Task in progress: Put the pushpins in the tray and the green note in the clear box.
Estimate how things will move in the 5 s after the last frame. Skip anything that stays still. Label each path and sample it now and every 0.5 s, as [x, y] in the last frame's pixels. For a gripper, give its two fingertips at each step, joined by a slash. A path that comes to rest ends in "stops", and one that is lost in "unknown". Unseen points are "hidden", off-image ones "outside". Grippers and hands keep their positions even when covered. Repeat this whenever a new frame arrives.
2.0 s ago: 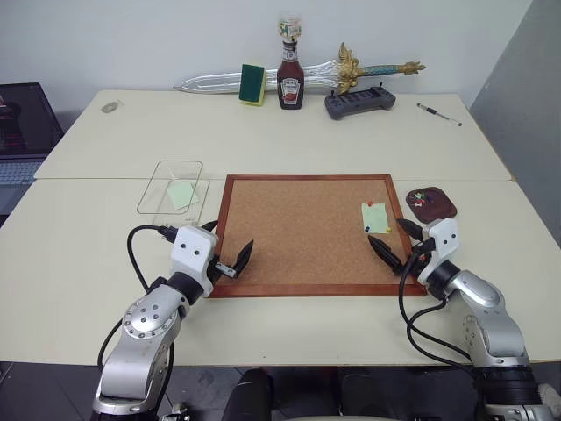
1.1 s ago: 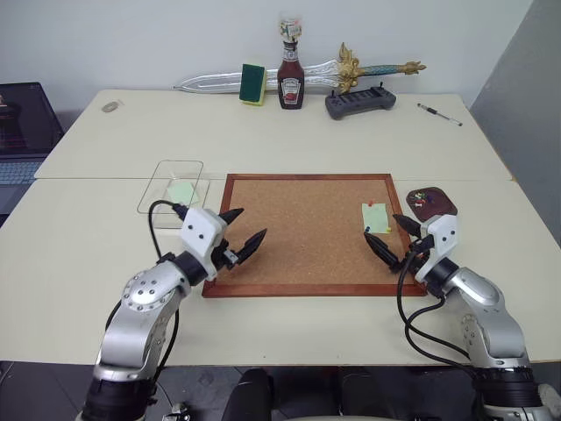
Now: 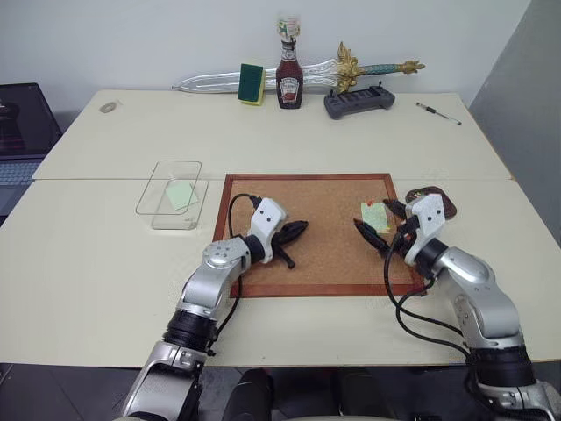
red pushpin: [370, 203] [370, 203] [370, 203] [370, 203] [373, 193] [395, 188] [431, 206] [427, 210] stops
left gripper: [307, 221]/[308, 224] [312, 231]/[312, 234] [313, 233]/[313, 235] [313, 234]/[313, 237] [311, 236]/[312, 238] [312, 238]/[313, 241] stops
right gripper: [353, 218]/[383, 200] [357, 207]/[382, 192] [364, 203]/[378, 192] [368, 203]/[372, 199] [371, 193]/[374, 190] [394, 188]/[397, 185] [430, 207]/[435, 202] [422, 211]/[435, 200] [401, 223]/[414, 211] [380, 235]/[394, 221] [386, 232]/[388, 228]

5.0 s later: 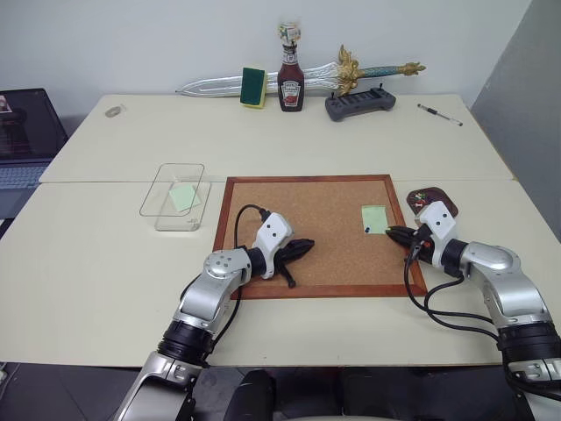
yellow pushpin: [388, 230] [390, 212] [422, 204] [436, 207] stops
blue pushpin: [366, 230] [366, 230] [366, 230] [366, 230] [366, 230] [366, 230] [365, 229] [363, 228] [356, 221] [350, 215] [340, 213]
green note: [374, 218] [372, 218] [372, 218] [372, 218] [372, 218] [372, 218] [371, 218] [370, 217] [363, 209] [357, 201] [347, 195]
left gripper: [314, 240]/[315, 243] [314, 240]/[315, 243] [314, 240]/[314, 243] [313, 241]/[313, 244] [312, 241]/[313, 244] [311, 241]/[312, 244] [311, 241]/[312, 244] [311, 238]/[313, 241] [309, 221]/[321, 224] [307, 203]/[328, 207] [313, 193]/[338, 195]
right gripper: [386, 232]/[388, 228] [387, 215]/[390, 210] [417, 206]/[423, 201] [418, 215]/[433, 201] [390, 225]/[405, 208] [361, 234]/[376, 216] [357, 233]/[367, 221] [359, 229]/[362, 226] [353, 223]/[356, 219] [347, 217]/[350, 213] [337, 216]/[340, 211]

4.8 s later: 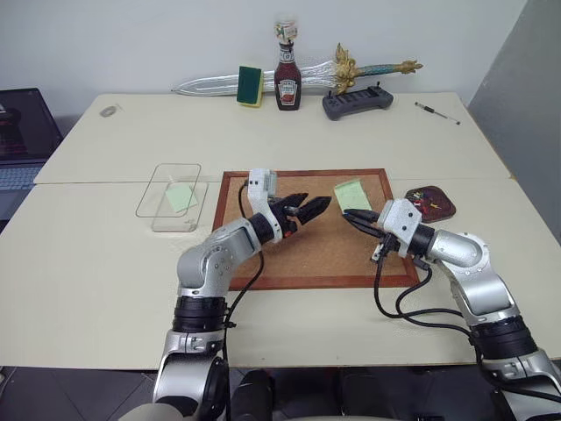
blue pushpin: [345, 212] [333, 214] [328, 212] [329, 206] [345, 188] [378, 180] [408, 195] [421, 202] hidden hidden hidden
green note: [352, 196] [338, 194] [334, 198] [331, 192] [328, 191] [323, 194] [326, 201] [326, 205] [316, 192] [271, 178] [228, 180]
left gripper: [309, 194]/[331, 197] [321, 193]/[347, 192] [336, 190]/[338, 193] [327, 181]/[330, 183] [318, 179]/[320, 181] [309, 182]/[312, 184] [313, 188]/[316, 190] [314, 191]/[317, 193] [302, 178]/[305, 180] [258, 163]/[265, 166] [216, 166]/[234, 171]
right gripper: [342, 215]/[345, 210] [330, 217]/[332, 212] [325, 214]/[328, 210] [325, 207]/[328, 202] [342, 190]/[345, 185] [375, 181]/[378, 177] [406, 196]/[408, 192] [416, 204]/[427, 196] [397, 194]/[421, 176] [351, 198]/[375, 169] [323, 210]/[341, 176]

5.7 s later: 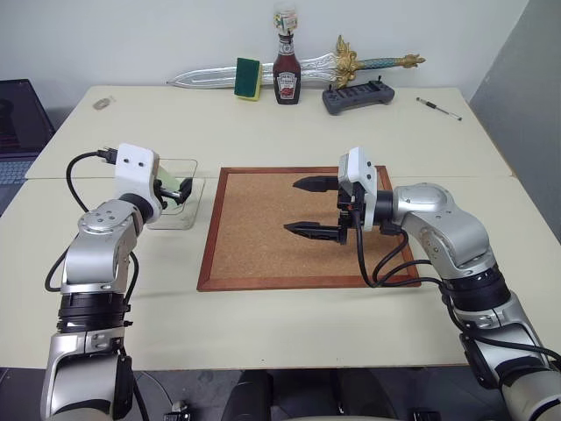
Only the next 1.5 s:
green note: [167, 183] hidden hidden [174, 196]
left gripper: [156, 170]/[191, 178] [169, 184]/[209, 199] [170, 182]/[214, 199] [160, 161]/[205, 175]

